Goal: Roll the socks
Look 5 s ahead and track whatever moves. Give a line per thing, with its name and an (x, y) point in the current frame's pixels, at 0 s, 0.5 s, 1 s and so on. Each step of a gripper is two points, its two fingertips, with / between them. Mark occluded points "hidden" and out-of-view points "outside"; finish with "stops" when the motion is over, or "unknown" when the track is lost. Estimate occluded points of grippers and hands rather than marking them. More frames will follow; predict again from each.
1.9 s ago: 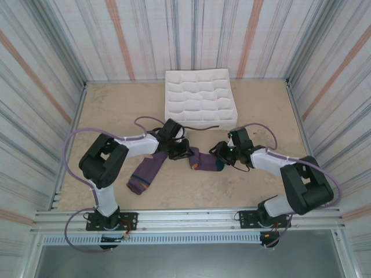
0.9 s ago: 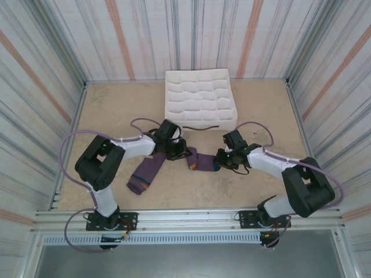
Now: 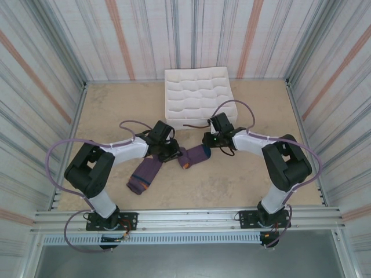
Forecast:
robot's left gripper: (180, 156)/(181, 155) (177, 156)/(178, 155) (176, 156)/(177, 156) (171, 157)/(176, 154) (168, 153)/(176, 147) (170, 153)/(177, 147) (176, 154)/(183, 150) (184, 149)/(186, 148) (183, 149)/(184, 149) (181, 151)/(182, 151) (181, 152)/(182, 152)
robot's right gripper: (203, 141)/(210, 141) (182, 159)/(195, 152) (176, 165)/(185, 158) (178, 160)/(178, 160) (181, 158)/(182, 158) (185, 155)/(186, 156) (189, 155)/(189, 156) (191, 155)/(191, 155) (188, 155)/(197, 157) (180, 161)/(191, 156) (183, 160)/(193, 156)

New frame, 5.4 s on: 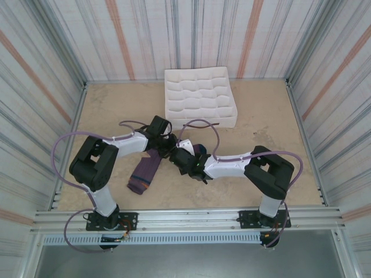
purple sock with teal toe: (190, 151) (191, 147) (194, 146) (198, 146) (199, 146) (198, 147) (193, 149) (190, 149) (189, 147) (189, 147) (195, 147)
robot's left gripper: (181, 152)/(182, 151) (176, 153)/(181, 148) (177, 151)/(184, 145) (186, 149)/(194, 144) (191, 150)/(197, 147) (194, 148)/(195, 148) (186, 152)/(188, 152) (184, 155)/(185, 154) (183, 154)/(184, 153) (178, 154)/(184, 150) (179, 153)/(185, 149)
robot's right gripper: (186, 159)/(188, 158) (187, 155)/(189, 155) (192, 154)/(194, 155) (196, 154)/(197, 155) (197, 155)/(198, 156) (200, 154)/(204, 158) (190, 158)/(203, 156) (183, 161)/(195, 157) (187, 159)/(188, 158) (191, 155)/(192, 155) (195, 155)/(196, 156)

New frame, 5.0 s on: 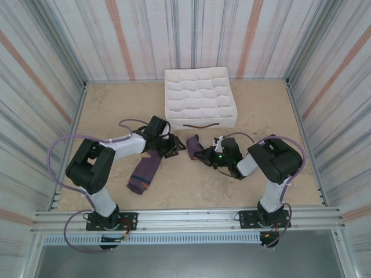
purple sock with teal toe: (195, 147) (198, 148) (199, 147) (199, 148) (200, 149) (201, 150) (200, 151) (200, 140) (196, 130) (189, 132) (190, 129)
robot's left gripper: (179, 153)/(185, 149) (188, 150)/(196, 146) (193, 149)/(198, 147) (195, 149)/(197, 148) (197, 151)/(199, 150) (197, 151)/(199, 151) (192, 154)/(200, 152) (185, 136)/(195, 134) (189, 129)/(198, 127) (193, 125)/(198, 123) (194, 123)/(197, 122)
robot's right gripper: (196, 155)/(196, 156) (198, 155)/(199, 156) (199, 154)/(199, 156) (202, 153)/(207, 159) (202, 152)/(212, 157) (201, 151)/(206, 152) (202, 151)/(203, 152) (204, 145)/(205, 145) (200, 130)/(201, 130) (193, 133)/(194, 133) (194, 130)/(195, 130)

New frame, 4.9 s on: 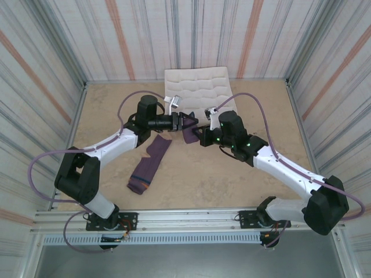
purple sock with teal toe: (190, 129) (189, 127) (188, 119) (182, 110) (178, 106) (177, 108) (178, 112) (178, 114) stops
robot's left gripper: (194, 123)/(198, 122) (195, 122)/(196, 122) (192, 111)/(193, 112) (185, 105)/(187, 106) (182, 100)/(183, 101) (182, 104)/(183, 105) (181, 109)/(182, 110) (180, 111)/(184, 115) (176, 105)/(187, 115) (165, 91)/(180, 95) (158, 138)/(172, 135)
robot's right gripper: (194, 130)/(195, 130) (193, 130)/(196, 129) (201, 127)/(212, 125) (211, 132)/(223, 131) (213, 136)/(224, 136) (214, 138)/(226, 138) (214, 139)/(226, 140) (214, 139)/(226, 140) (215, 142)/(227, 142) (207, 144)/(221, 144) (202, 143)/(218, 145)

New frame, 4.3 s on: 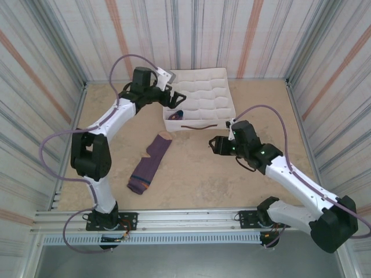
purple sock with tan toe: (150, 164) (151, 164) (153, 164) (168, 165) (182, 161) (191, 159) (191, 158) (192, 158) (192, 157) stops
robot's left gripper: (172, 90)/(185, 98) (159, 122)/(173, 120) (157, 152)/(171, 149) (178, 157)/(192, 157) (201, 150)/(215, 149) (179, 148)/(195, 144) (161, 171)/(174, 165) (164, 177)/(170, 173) (167, 176)/(169, 175) (169, 173)/(169, 173) (170, 173)/(170, 172)
robot's right gripper: (210, 142)/(223, 143) (202, 143)/(218, 144) (203, 145)/(219, 148) (209, 146)/(226, 150) (218, 152)/(234, 156) (199, 168)/(214, 165) (175, 179)/(188, 171) (169, 182)/(181, 175) (167, 182)/(179, 176) (169, 181)/(179, 175) (172, 179)/(177, 176)

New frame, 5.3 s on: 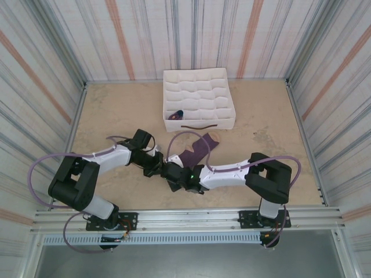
purple sock with tan toe: (193, 155) (195, 152) (197, 151) (198, 149) (199, 148) (198, 148) (195, 149) stops
robot's left gripper: (169, 172)/(169, 172) (163, 171)/(172, 165) (166, 164)/(173, 159) (167, 162)/(173, 159) (172, 158)/(174, 157) (171, 159)/(172, 158) (170, 159)/(170, 158) (169, 160)/(169, 159) (164, 161)/(171, 154) (160, 158)/(168, 151) (160, 159)/(168, 152)
robot's right gripper: (173, 177)/(176, 176) (174, 172)/(174, 172) (176, 166)/(176, 166) (176, 164)/(176, 164) (176, 162)/(176, 162) (175, 160)/(183, 160) (166, 171)/(176, 162) (170, 166)/(175, 160) (172, 164)/(172, 164) (176, 162)/(176, 162) (177, 162)/(178, 162)

